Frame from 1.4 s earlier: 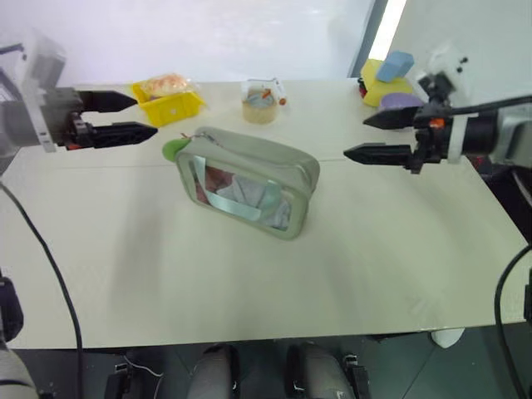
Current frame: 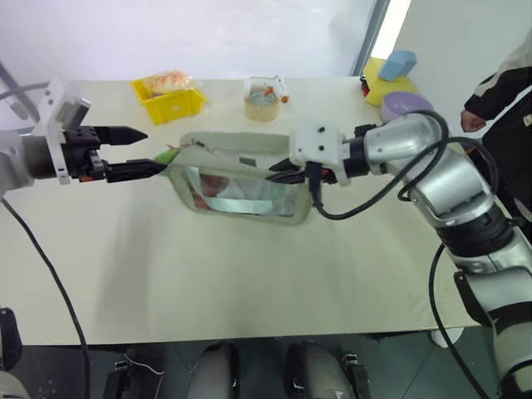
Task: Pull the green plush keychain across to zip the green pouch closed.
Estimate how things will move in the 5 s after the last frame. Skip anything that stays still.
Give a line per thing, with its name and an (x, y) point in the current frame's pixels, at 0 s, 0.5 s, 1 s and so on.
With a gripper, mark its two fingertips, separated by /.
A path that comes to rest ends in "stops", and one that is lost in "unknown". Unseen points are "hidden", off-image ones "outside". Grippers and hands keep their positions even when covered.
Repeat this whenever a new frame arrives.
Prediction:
green plush keychain: (168, 160) (171, 160) (171, 163) (178, 161) (203, 151) (221, 142) (222, 143) (222, 144) (224, 145) (235, 143) (279, 132)
left gripper: (168, 165)/(148, 136) (170, 165)/(150, 135) (165, 172)/(146, 144) (178, 177)/(163, 154) (199, 166)/(190, 151) (215, 159)/(209, 144) (198, 179)/(185, 154) (180, 180)/(171, 166) (181, 178)/(175, 171) stops
right gripper: (265, 178)/(269, 169) (274, 184)/(276, 162) (285, 184)/(288, 170) (287, 182)/(291, 173) (284, 180)/(288, 171) (283, 178)/(287, 170) (280, 178)/(284, 169) (278, 177)/(283, 168) (265, 180)/(270, 151) (229, 162)/(234, 134) (280, 142)/(284, 124)

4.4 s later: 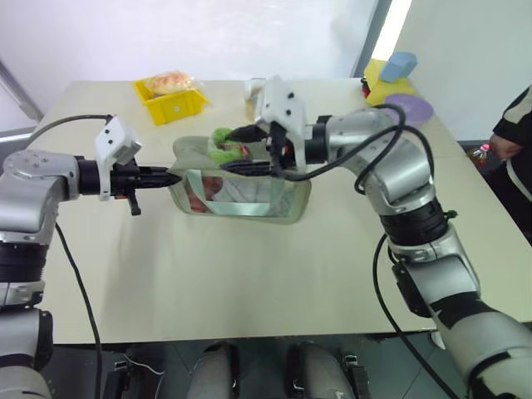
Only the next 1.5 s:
green plush keychain: (226, 145) (271, 135) (315, 124) (353, 142)
right gripper: (219, 166)/(224, 136) (270, 146)/(274, 126) (320, 127)/(324, 115) (361, 142)/(364, 136)

